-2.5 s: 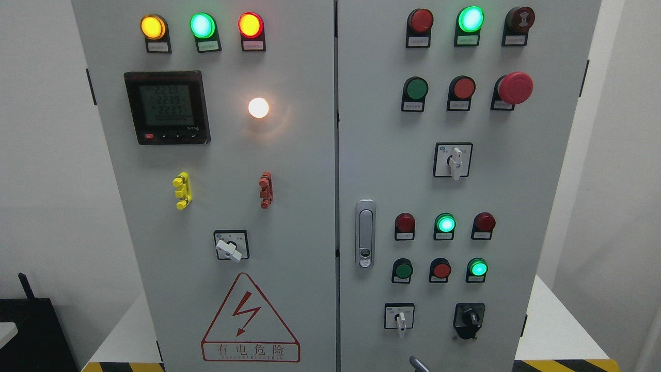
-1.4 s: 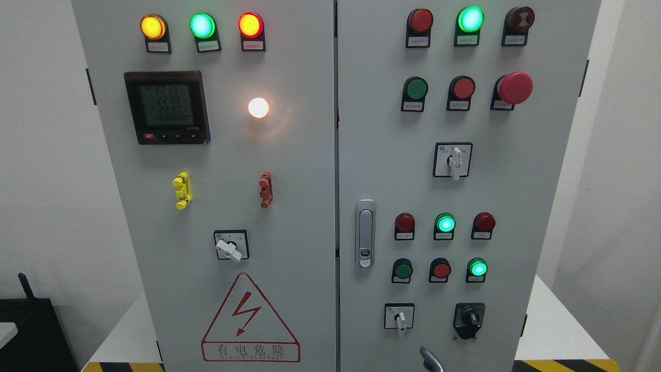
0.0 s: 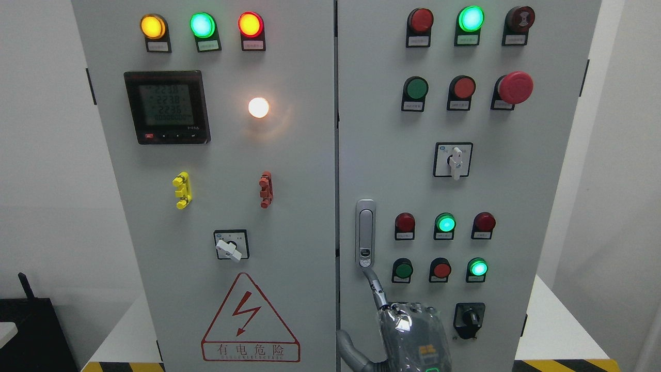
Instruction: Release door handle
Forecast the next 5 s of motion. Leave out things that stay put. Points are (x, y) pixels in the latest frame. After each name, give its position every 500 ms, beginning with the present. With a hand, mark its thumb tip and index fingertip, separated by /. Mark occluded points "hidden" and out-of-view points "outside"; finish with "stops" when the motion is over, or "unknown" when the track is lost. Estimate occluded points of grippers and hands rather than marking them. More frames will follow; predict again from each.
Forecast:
five-fingered robot hand: (341, 332)/(366, 269) (337, 329)/(361, 267) (338, 324)/(363, 264) stops

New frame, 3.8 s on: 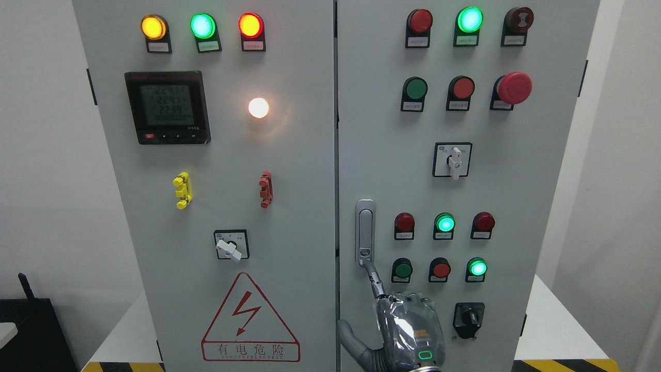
five-fingered robot hand: (341, 321)/(366, 261) (340, 321)/(365, 261) (340, 321)/(365, 261) (340, 320)/(365, 261) (346, 313)/(370, 273) (355, 302)/(377, 293) (353, 286)/(381, 295) (352, 270)/(384, 289) (351, 258)/(384, 283) (351, 253)/(384, 278) (355, 250)/(387, 276)

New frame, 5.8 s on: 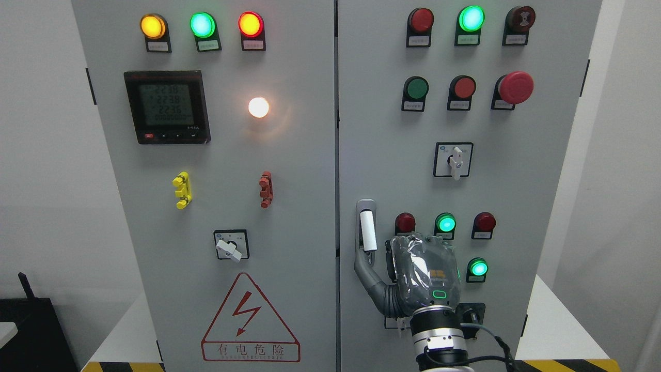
silver door handle lever: (369, 230) (371, 230) (373, 229) (375, 228) (377, 227) (378, 226) (379, 224) stops
five-fingered robot hand: (360, 246)/(391, 277) (364, 247)/(397, 277) (369, 247)/(401, 276) (374, 246)/(405, 273) (379, 244)/(409, 271) (384, 242)/(413, 268) (388, 239)/(417, 266) (392, 235)/(421, 261) (397, 237)/(425, 258) (411, 260)/(436, 264) (424, 283)/(446, 269)

